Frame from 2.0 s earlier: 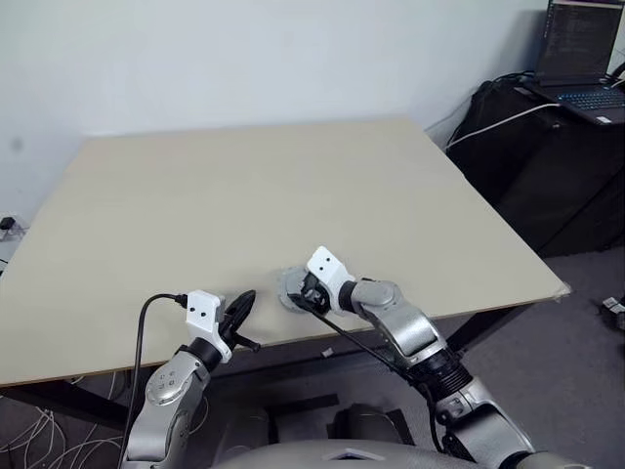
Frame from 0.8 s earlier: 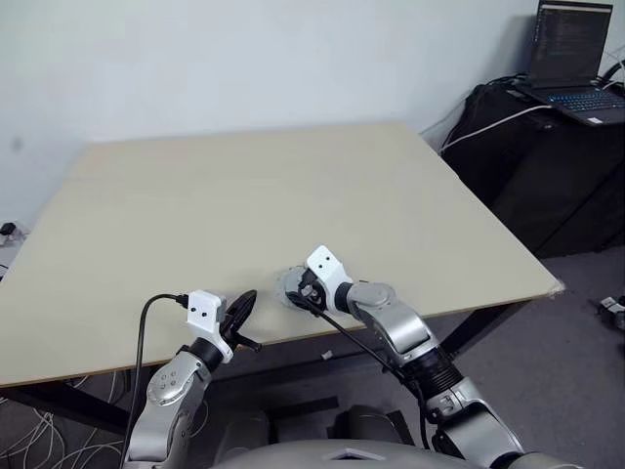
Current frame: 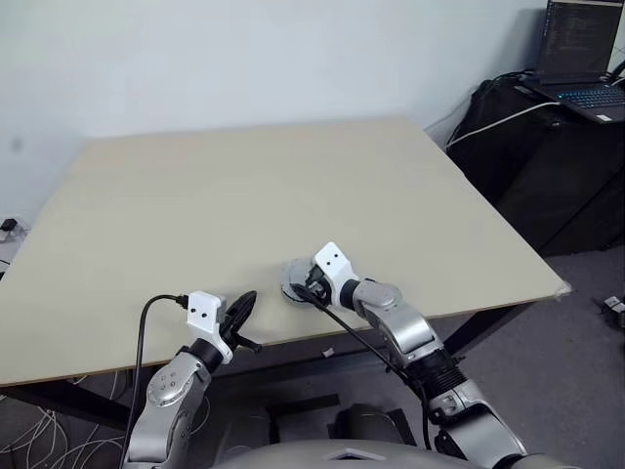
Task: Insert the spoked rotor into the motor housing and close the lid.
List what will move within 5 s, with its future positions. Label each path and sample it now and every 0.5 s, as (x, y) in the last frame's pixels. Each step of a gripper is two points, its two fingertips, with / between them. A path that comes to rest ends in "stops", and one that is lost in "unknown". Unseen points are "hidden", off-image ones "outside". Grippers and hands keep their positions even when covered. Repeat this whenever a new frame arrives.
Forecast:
gray round lid: (302, 279) (303, 280) (303, 280) (304, 282) (304, 283) (304, 283) (307, 284) (309, 286) stops
left gripper: (257, 292)/(254, 291) (256, 294)/(253, 293) (256, 295)/(253, 294) (257, 297)/(254, 296) (254, 293)/(252, 293) (254, 291)/(251, 291) (254, 291)/(251, 291) (254, 292)/(251, 292) (253, 292)/(250, 292) (250, 287)/(247, 286) (254, 273)/(252, 271)
right gripper: (290, 284)/(312, 269) (291, 287)/(312, 270) (292, 288)/(311, 270) (294, 289)/(312, 270) (294, 289)/(312, 271) (295, 289)/(312, 272) (297, 290)/(315, 273) stops

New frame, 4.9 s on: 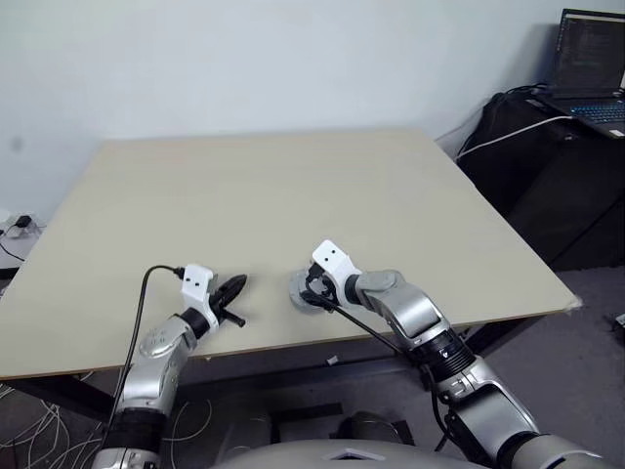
left gripper: (247, 277)/(245, 275) (281, 260)/(279, 258) (300, 278)/(297, 276) (295, 278)/(293, 277) (295, 281)/(293, 279) (296, 283)/(294, 281) (297, 283)/(295, 281) (299, 283)/(297, 281) stops
right gripper: (300, 293)/(318, 278) (299, 293)/(317, 278) (296, 293)/(315, 278) (296, 293)/(315, 278) (295, 295)/(316, 278) (294, 296)/(317, 277) (299, 298)/(325, 277) (315, 298)/(343, 282) (331, 298)/(361, 286) (326, 286)/(345, 300) (322, 280)/(340, 300)

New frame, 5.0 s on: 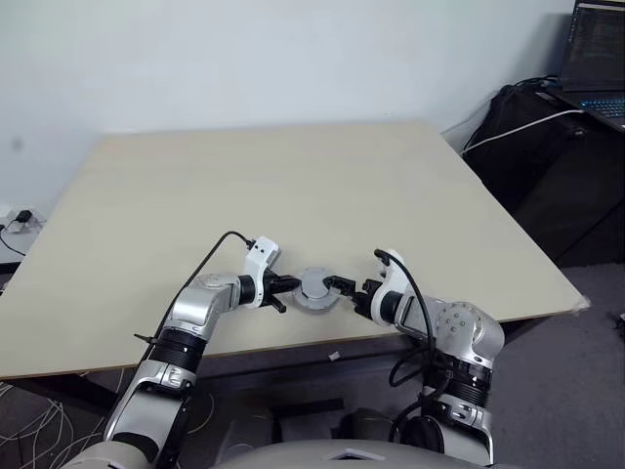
gray round lid: (315, 286) (313, 286) (306, 286) (304, 286) (304, 286) (304, 285) (304, 285) (303, 284) (301, 282) (294, 272) (277, 261)
gray motor housing: (315, 292) (313, 292) (306, 291) (304, 291) (304, 291) (304, 291) (304, 290) (303, 290) (301, 288) (294, 279) (278, 269)
left gripper: (302, 282)/(300, 280) (301, 282)/(299, 280) (292, 281)/(290, 279) (290, 280)/(288, 278) (290, 280)/(288, 278) (290, 279)/(288, 278) (289, 279)/(287, 278) (277, 259)/(275, 259) (259, 258)/(258, 261) (249, 279)/(250, 291) (253, 282)/(257, 301)
right gripper: (322, 280)/(340, 300) (313, 282)/(330, 300) (310, 277)/(321, 297) (307, 277)/(319, 297) (310, 284)/(318, 297) (312, 288)/(317, 297) (312, 287)/(317, 297) (312, 287)/(317, 297) (312, 285)/(316, 294) (308, 276)/(312, 285) (293, 264)/(299, 275)

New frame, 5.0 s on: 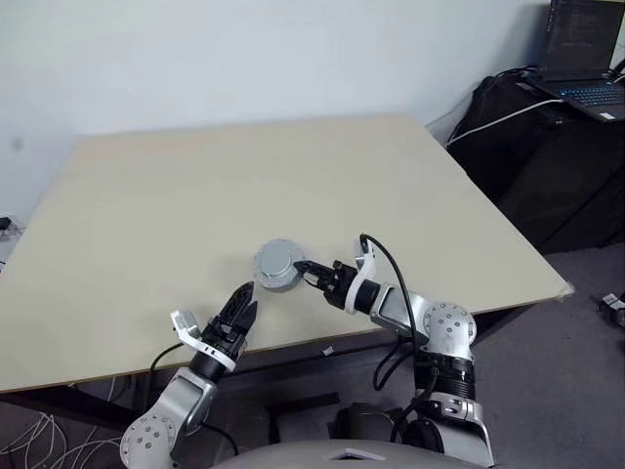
gray round lid: (277, 261) (262, 263) (257, 277) (252, 286) (249, 284) (239, 284) (199, 268) (159, 251) (150, 254) (145, 258) (144, 264)
gray motor housing: (278, 269) (263, 271) (258, 284) (253, 292) (250, 290) (240, 290) (200, 273) (160, 256) (151, 259) (146, 263) (145, 269)
left gripper: (253, 282)/(257, 301) (252, 279)/(260, 296) (255, 276)/(260, 295) (256, 277)/(258, 293) (253, 275)/(255, 290) (241, 276)/(243, 290) (200, 258)/(202, 271) (159, 240)/(161, 252) (149, 242)/(152, 254) (144, 245)/(148, 259) (144, 249)/(148, 267)
right gripper: (293, 264)/(299, 275) (278, 265)/(285, 276) (274, 278)/(281, 288) (270, 286)/(277, 296) (269, 278)/(276, 291) (279, 269)/(289, 281) (283, 282)/(303, 276) (287, 296)/(317, 270) (295, 301)/(326, 276) stops

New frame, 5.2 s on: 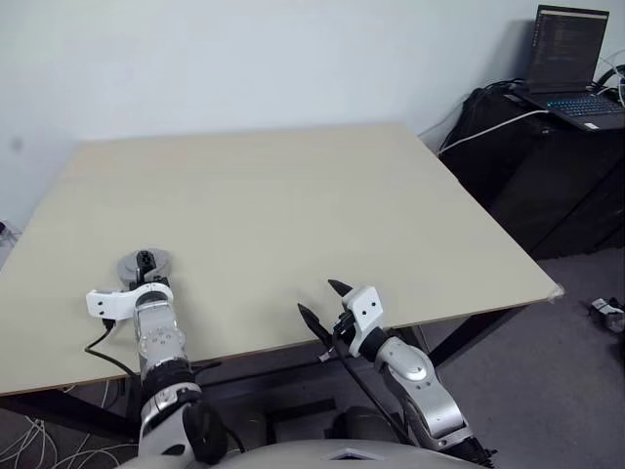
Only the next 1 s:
left gripper: (144, 251)/(148, 270) (192, 266)/(180, 286) (240, 275)/(211, 285)

